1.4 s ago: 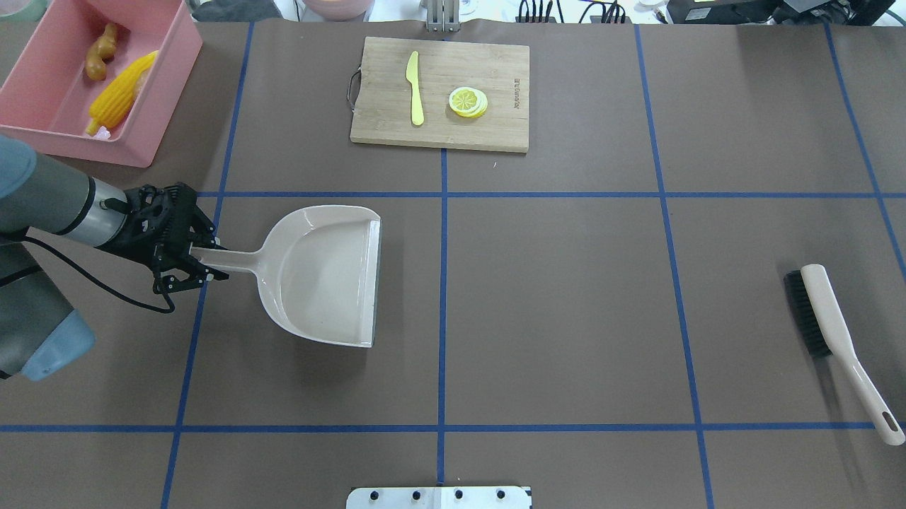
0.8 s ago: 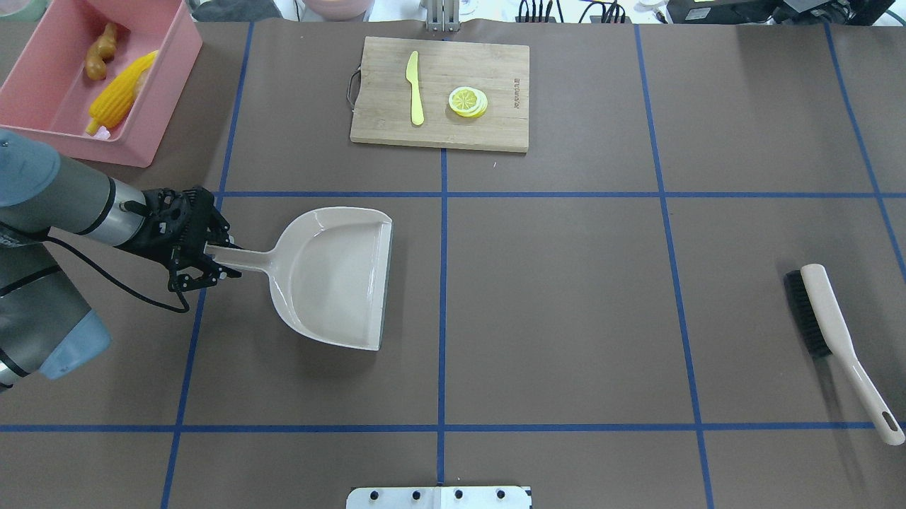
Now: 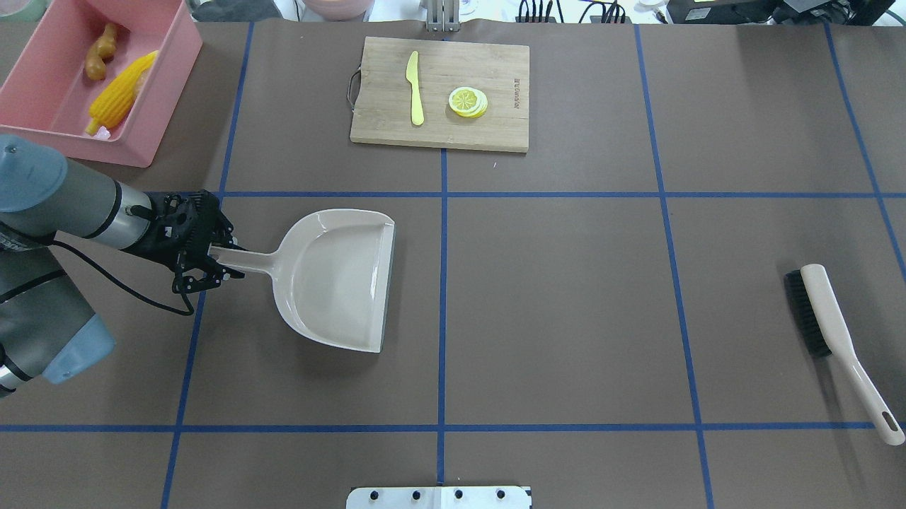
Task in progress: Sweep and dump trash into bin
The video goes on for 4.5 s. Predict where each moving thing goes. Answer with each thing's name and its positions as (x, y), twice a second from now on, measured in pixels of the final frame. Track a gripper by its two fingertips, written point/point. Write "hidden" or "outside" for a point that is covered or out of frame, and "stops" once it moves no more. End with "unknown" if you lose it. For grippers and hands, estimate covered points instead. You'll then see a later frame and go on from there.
robot's left gripper: (247, 257)/(242, 276) (246, 258)/(242, 277) (246, 244)/(236, 286) (235, 229)/(223, 283) (154, 178)/(156, 235) outside/(18, 198) outside outside outside outside

